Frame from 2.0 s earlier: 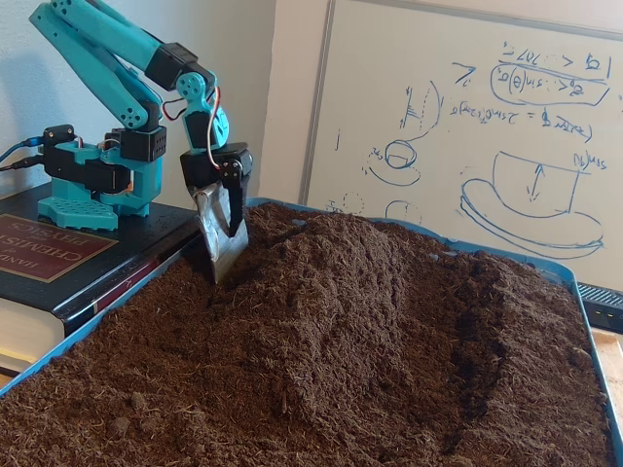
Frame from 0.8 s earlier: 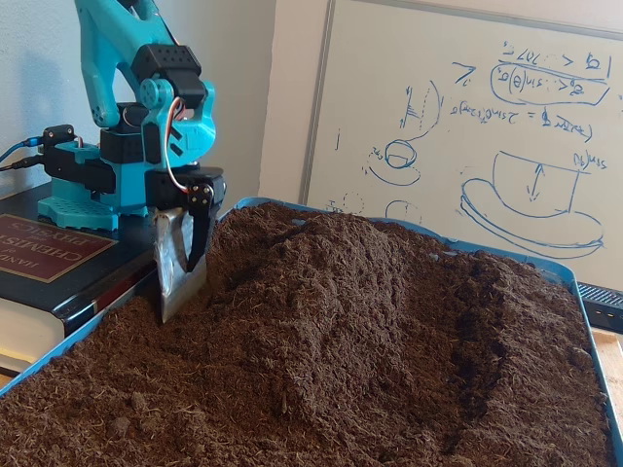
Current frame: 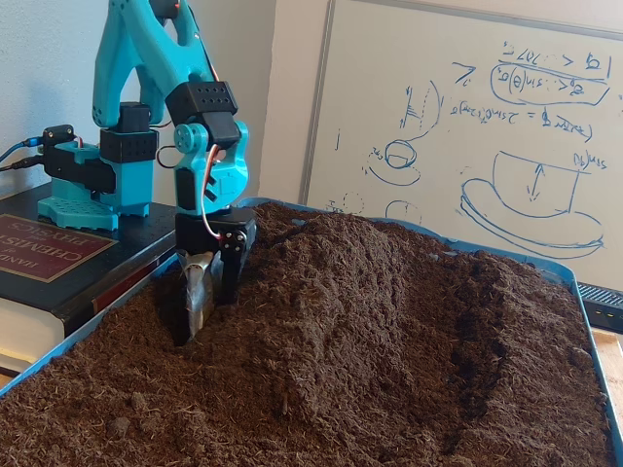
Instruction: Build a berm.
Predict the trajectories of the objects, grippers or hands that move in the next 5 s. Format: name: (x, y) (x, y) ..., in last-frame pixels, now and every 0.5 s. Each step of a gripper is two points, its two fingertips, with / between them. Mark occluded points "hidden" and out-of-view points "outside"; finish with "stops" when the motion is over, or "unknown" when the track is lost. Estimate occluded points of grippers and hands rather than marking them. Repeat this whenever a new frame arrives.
silver foil scoop: (200, 291) (210, 294) (212, 294) (215, 291) (220, 283) (226, 276) (230, 264) (234, 250) (268, 242) (277, 242) (276, 226)
brown soil mound: (320, 313) (323, 313) (324, 312) (325, 313) (328, 314) (332, 315) (333, 315) stops
black robot gripper: (226, 305)/(201, 302) (232, 305)/(211, 303) (233, 304)/(212, 302) (236, 302)/(215, 300) (241, 297)/(221, 294) (247, 291)/(227, 287) (249, 277)/(231, 275) (248, 258)/(236, 259) (286, 253)/(271, 252) (296, 258)/(280, 253) (293, 238)/(280, 236)

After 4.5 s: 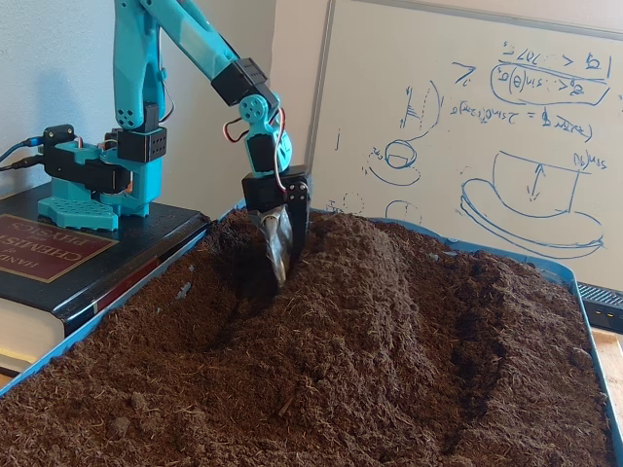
silver foil scoop: (277, 242) (276, 226) (274, 209) (288, 184) (326, 145) (398, 197) (434, 287) (418, 357) (396, 352) (385, 341) (379, 317)
black robot gripper: (296, 258)/(280, 253) (293, 238)/(280, 236) (289, 217)/(279, 219) (303, 191)/(294, 194) (343, 155)/(333, 158) (418, 206)/(407, 208) (452, 294)/(442, 297) (433, 363)/(423, 364) (410, 357)/(401, 359) (400, 347)/(390, 349) (392, 324)/(382, 326)

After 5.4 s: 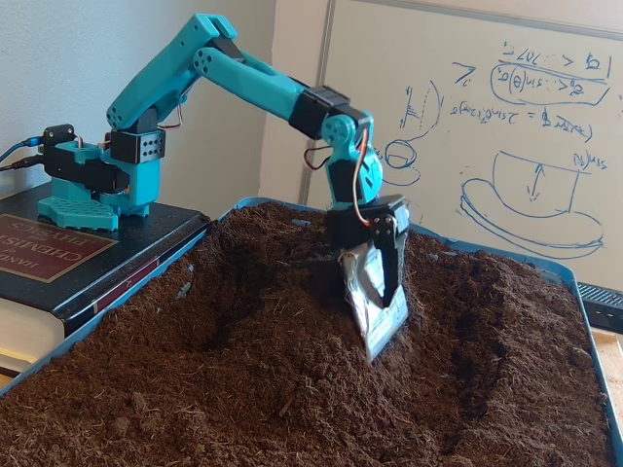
silver foil scoop: (374, 299) (409, 260) (425, 286) (413, 329) (384, 326) (370, 313) (422, 277) (411, 280) (401, 282) (394, 278) (390, 266)
brown soil mound: (332, 314) (332, 314) (332, 314) (331, 314) (326, 313) (322, 313) stops
black robot gripper: (386, 306)/(376, 307) (423, 268)/(413, 269) (439, 291)/(430, 293) (425, 335)/(415, 336) (393, 335)/(384, 334) (380, 323)/(370, 322) (432, 283)/(423, 284) (421, 286)/(413, 286) (410, 289)/(402, 289) (402, 286)/(394, 285) (399, 275)/(390, 274)

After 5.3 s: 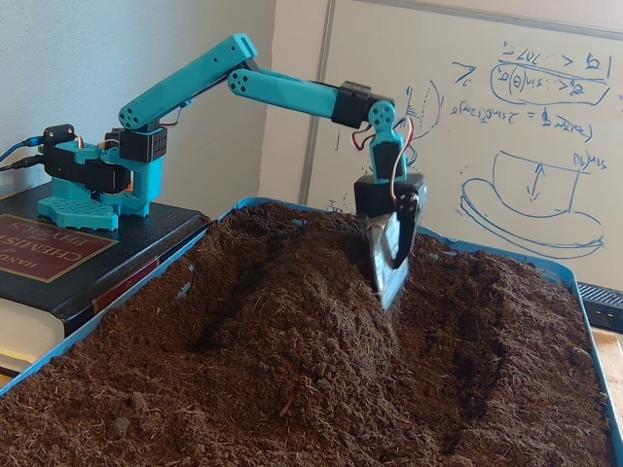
silver foil scoop: (387, 259) (404, 291) (400, 341) (406, 332) (412, 323) (418, 313) (409, 372) (372, 359) (347, 336) (326, 288) (303, 224)
black robot gripper: (396, 268)/(387, 267) (416, 296)/(407, 297) (414, 347)/(404, 347) (419, 338)/(409, 339) (425, 329)/(415, 330) (430, 319)/(421, 321) (423, 378)/(414, 377) (385, 368)/(376, 367) (359, 346)/(349, 345) (336, 299)/(327, 297) (311, 235)/(302, 233)

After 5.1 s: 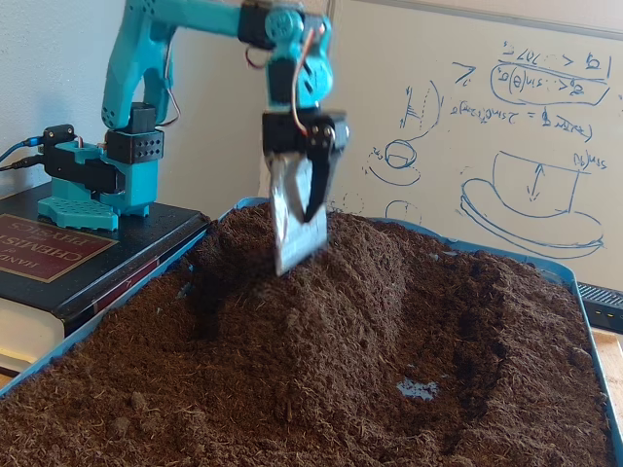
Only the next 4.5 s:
silver foil scoop: (298, 211) (267, 225) (236, 239) (214, 248) (211, 233) (209, 223) (210, 220) stops
black robot gripper: (306, 222)/(297, 220) (276, 235)/(267, 233) (247, 248)/(237, 247) (227, 256)/(217, 256) (223, 241)/(214, 241) (219, 231)/(211, 230) (221, 228)/(213, 227) stops

